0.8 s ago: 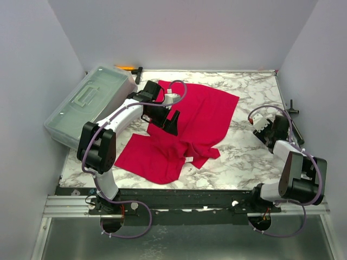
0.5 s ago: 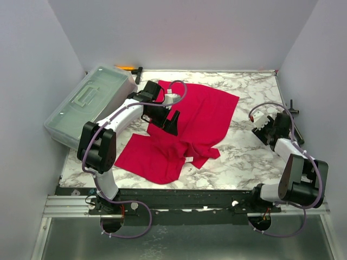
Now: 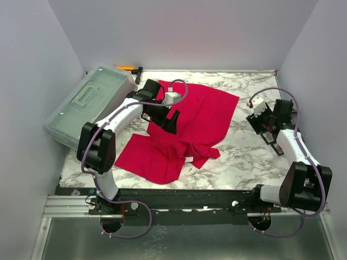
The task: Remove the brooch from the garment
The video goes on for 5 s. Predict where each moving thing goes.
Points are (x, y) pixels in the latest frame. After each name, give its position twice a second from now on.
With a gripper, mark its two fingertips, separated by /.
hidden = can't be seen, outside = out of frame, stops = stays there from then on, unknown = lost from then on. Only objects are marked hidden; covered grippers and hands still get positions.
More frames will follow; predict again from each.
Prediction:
red T-shirt: (179, 132) (179, 132) (179, 132) (179, 126) (179, 125) (179, 125) (179, 125) (179, 125) (181, 125) (184, 126) (185, 127)
robot's left gripper: (166, 125)/(176, 133) (163, 109)/(172, 117) (160, 109)/(161, 110) (151, 99)/(153, 100) (148, 99)/(158, 106) (185, 143)/(187, 152) (198, 163)/(197, 173) (201, 166)/(201, 167) (228, 165)/(228, 165) (244, 169)/(244, 169) (250, 175)/(249, 180)
robot's right gripper: (252, 125)/(260, 118) (220, 123)/(226, 118) (218, 116)/(222, 114) (217, 98)/(222, 95) (218, 100)/(226, 95) (216, 142)/(222, 140) (216, 143)/(221, 140) (219, 143)/(219, 143) (233, 137)/(233, 137) (249, 137)/(249, 137) (252, 131)/(253, 131)

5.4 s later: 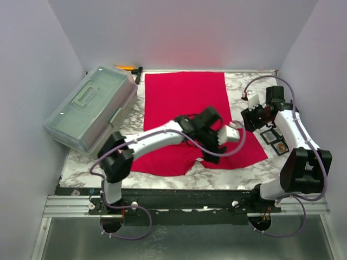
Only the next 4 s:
robot's left gripper: (218, 154)/(219, 164) (166, 155)/(168, 162) (163, 158)/(165, 165) (161, 155)/(162, 162) (156, 152)/(158, 160) (152, 154)/(154, 161) (146, 157)/(149, 169) (146, 118)/(159, 129) (131, 114)/(145, 116)
robot's right gripper: (244, 129)/(251, 124) (213, 161)/(215, 155) (206, 168)/(207, 161) (213, 167)/(213, 167) (215, 172)/(216, 162) (221, 160)/(225, 151) (224, 167)/(228, 157) (221, 122)/(235, 113) (222, 113)/(237, 109)

